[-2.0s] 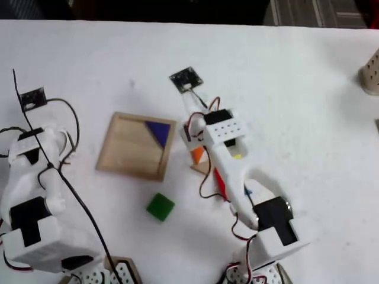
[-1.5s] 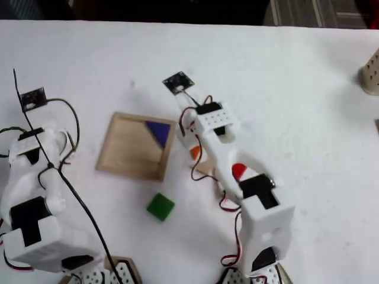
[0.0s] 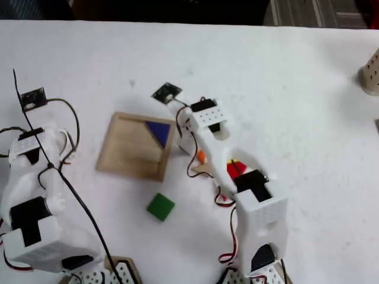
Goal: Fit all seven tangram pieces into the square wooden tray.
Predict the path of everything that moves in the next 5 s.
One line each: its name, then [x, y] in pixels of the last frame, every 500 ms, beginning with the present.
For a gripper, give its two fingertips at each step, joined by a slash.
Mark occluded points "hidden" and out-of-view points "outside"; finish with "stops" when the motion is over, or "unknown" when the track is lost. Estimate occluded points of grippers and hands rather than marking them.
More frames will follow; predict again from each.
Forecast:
orange parallelogram: [200, 150] [169, 149] [139, 147] [139, 146] [139, 145] [138, 144] [137, 144] [131, 138] [128, 133] [130, 130] [130, 130]
left gripper: [64, 155]/[58, 157] [61, 155]/[55, 157] [57, 156]/[52, 157] [75, 158]/[69, 159] [93, 159]/[86, 160] [113, 161]/[106, 161] [143, 161]/[136, 160] [137, 152]/[130, 151] [120, 146]/[114, 147] [118, 143]/[111, 145] [120, 139]/[113, 140]
right gripper: [191, 154]/[204, 146] [161, 155]/[174, 146] [131, 156]/[143, 146] [148, 153]/[159, 144] [164, 151]/[175, 143] [179, 148]/[190, 141] [190, 143]/[201, 139] stops

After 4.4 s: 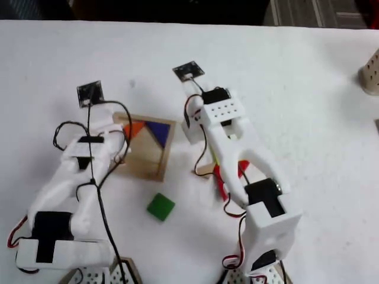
orange parallelogram: [130, 130] [130, 130] [130, 130] hidden hidden hidden hidden [118, 153] hidden hidden hidden
left gripper: [118, 143]/[111, 145] [118, 140]/[112, 142] [126, 134]/[119, 135] [133, 136]/[126, 137] [140, 143]/[133, 143] [144, 148]/[138, 146] [134, 142]/[127, 141] [110, 135]/[103, 135] [118, 154]/[111, 154] [121, 149]/[114, 148] [134, 143]/[127, 142]

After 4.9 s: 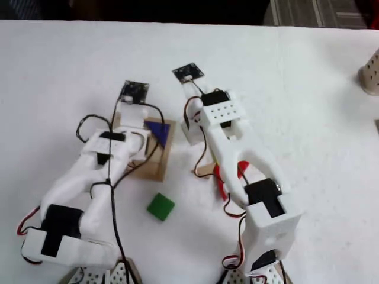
purple triangle: [159, 132] [159, 132] [159, 132] [159, 132] [162, 130] [162, 130] [162, 130] [159, 128] [156, 127] [155, 127] [151, 128]
orange parallelogram: hidden [130, 126] [134, 130] [136, 128] [139, 122] [140, 122] [141, 122] [136, 121] [133, 121] [132, 121] [127, 125]
left gripper: [133, 144]/[126, 143] [139, 140]/[131, 139] [127, 150]/[120, 150] [131, 134]/[124, 133] [135, 131]/[128, 130] [119, 124]/[112, 125] [127, 121]/[120, 121] [119, 124]/[107, 126] [115, 127]/[99, 129] [115, 132]/[99, 130] [116, 149]/[100, 146]

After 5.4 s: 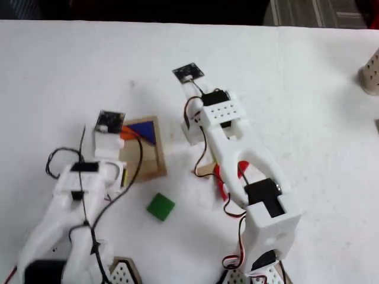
left gripper: [126, 179]/[107, 176] [118, 173]/[97, 173] [111, 162]/[87, 165] [109, 156]/[84, 162] [107, 155]/[82, 161] [107, 155]/[82, 161] [107, 155]/[82, 161] [107, 155]/[82, 161] [107, 155]/[82, 161] [108, 155]/[82, 161] [103, 155]/[77, 162]
right gripper: [192, 144]/[203, 140] [196, 153]/[206, 149] [199, 168]/[209, 164] [200, 178]/[209, 171] [203, 185]/[209, 173] [213, 188]/[212, 173] [213, 189]/[212, 174] [210, 191]/[208, 176] [209, 191]/[207, 177] [208, 189]/[207, 177] [195, 180]/[193, 168]

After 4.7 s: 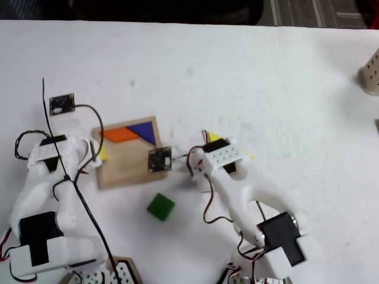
square wooden tray: [129, 152] [125, 153] [107, 154] [107, 154] [107, 154] [107, 154] [109, 154] [111, 153] stops
purple triangle: [144, 131] hidden [127, 135] [127, 135] hidden [127, 135] [129, 135] [131, 135] stops
orange parallelogram: [120, 134] [117, 135] [103, 135] [103, 135] hidden [103, 135] hidden hidden hidden hidden hidden
left gripper: [108, 155]/[82, 161] [100, 155]/[75, 162] [71, 147]/[49, 161] [52, 149]/[33, 164] [43, 139]/[23, 155] [62, 144]/[46, 157] [80, 146]/[67, 154] [97, 146]/[87, 150] [115, 146]/[107, 146] [119, 143]/[112, 142] [106, 141]/[99, 142]
right gripper: [208, 188]/[207, 176] [185, 175]/[184, 163] [142, 191]/[136, 179] [114, 181]/[110, 169] [102, 167]/[98, 150] [153, 137]/[159, 126] [172, 134]/[180, 125] [182, 137]/[191, 130] [192, 140]/[202, 135] [194, 141]/[204, 135] [181, 146]/[191, 140]

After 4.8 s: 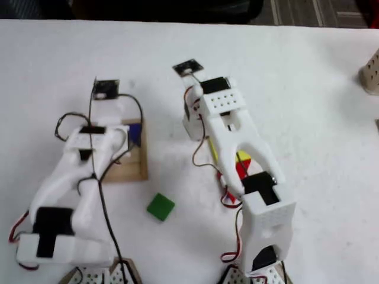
square wooden tray: [113, 151] [113, 151] [113, 151] [128, 153] [160, 150] [173, 154] stops
purple triangle: [131, 132] [131, 132] [131, 132] [141, 131] [171, 127] [187, 132] stops
orange parallelogram: hidden [107, 132] [107, 132] [117, 133] [147, 133] [162, 135] stops
small tan triangle: hidden [110, 143] [110, 143] [123, 144] [154, 143] [169, 144] stops
large red triangle: [234, 177] [234, 177] [234, 177] [234, 177] [234, 177] [234, 177] [234, 177] hidden [261, 169] hidden hidden
left gripper: [117, 141]/[110, 141] [88, 142]/[81, 144] [74, 140]/[67, 143] stops
right gripper: [194, 141]/[204, 135] [161, 154]/[172, 147] [138, 163]/[149, 156] [148, 159]/[159, 154] [182, 150]/[193, 147] [201, 167]/[212, 164] [213, 187]/[224, 183] [210, 208]/[220, 201] [238, 185]/[249, 181] [243, 185]/[253, 177] [246, 194]/[252, 183]

